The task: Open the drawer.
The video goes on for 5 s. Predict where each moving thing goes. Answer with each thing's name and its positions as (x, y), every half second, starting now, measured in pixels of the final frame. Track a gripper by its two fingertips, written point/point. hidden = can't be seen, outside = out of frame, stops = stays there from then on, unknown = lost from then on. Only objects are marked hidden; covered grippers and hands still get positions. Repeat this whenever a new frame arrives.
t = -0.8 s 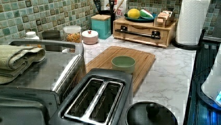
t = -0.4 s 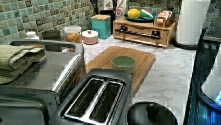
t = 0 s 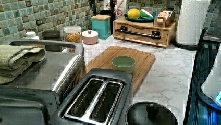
gripper: (95, 15)/(113, 13) (103, 17)/(114, 14) (110, 20)/(116, 14) (116, 23)/(120, 17) (122, 28)/(126, 20) (128, 32)/(132, 24) (131, 35)/(135, 27) (130, 37)/(135, 29) (130, 42)/(135, 33) (131, 45)/(136, 36) (129, 46)/(136, 36)

